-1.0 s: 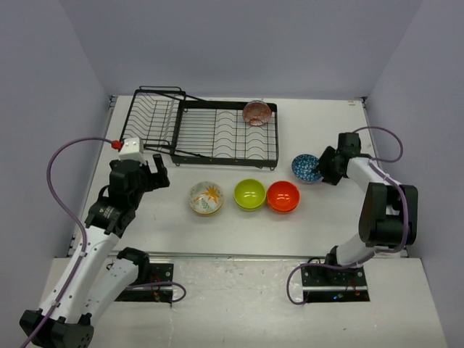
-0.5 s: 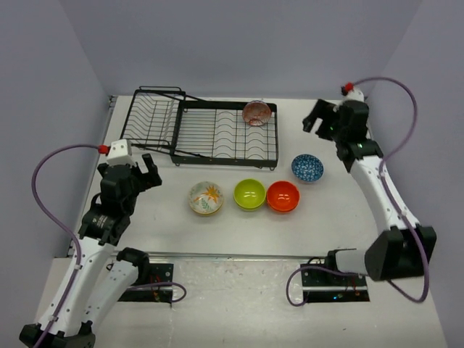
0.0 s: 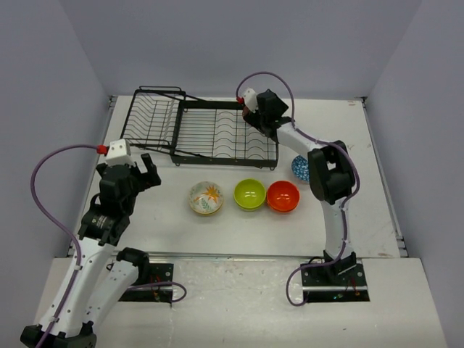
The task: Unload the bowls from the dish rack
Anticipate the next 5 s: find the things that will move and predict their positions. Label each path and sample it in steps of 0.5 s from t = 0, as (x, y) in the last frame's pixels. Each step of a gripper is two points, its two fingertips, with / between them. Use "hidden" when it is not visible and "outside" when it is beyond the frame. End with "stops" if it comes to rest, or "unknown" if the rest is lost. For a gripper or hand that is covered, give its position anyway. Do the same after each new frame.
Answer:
red patterned bowl: (257, 113) (257, 113) (257, 111) (257, 109) hidden hidden (265, 91) (293, 108) (314, 156) (309, 161) (307, 163)
robot's right gripper: (264, 121)/(279, 104) (262, 105)/(273, 90) (263, 102)/(270, 93) (264, 99)/(265, 98) (265, 101)/(265, 100) (269, 99)/(270, 98) (273, 88)/(274, 87) (328, 104)/(330, 104) (326, 163)/(327, 163) (320, 169)/(321, 170) (318, 171)/(319, 172)

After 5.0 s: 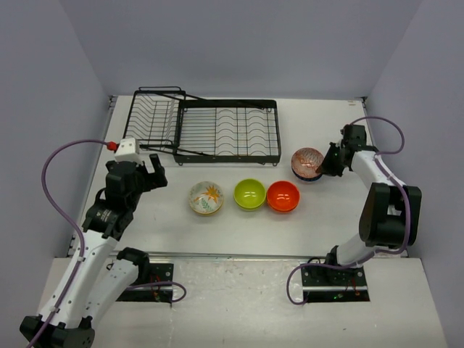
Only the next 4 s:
robot's left gripper: (135, 172)/(162, 168) (135, 172)/(163, 168) (135, 172)/(163, 168) (135, 173)/(163, 169) (135, 173)/(163, 169) (134, 173)/(162, 169) (112, 174)/(140, 164) (109, 161)/(140, 155) (101, 173)/(133, 167)
robot's right gripper: (318, 171)/(319, 172) (317, 171)/(319, 172) (316, 170)/(318, 172) (315, 170)/(320, 173) (319, 169)/(322, 171) (320, 170)/(321, 171) (316, 159)/(335, 170) (327, 166)/(353, 173) (335, 184)/(365, 188)

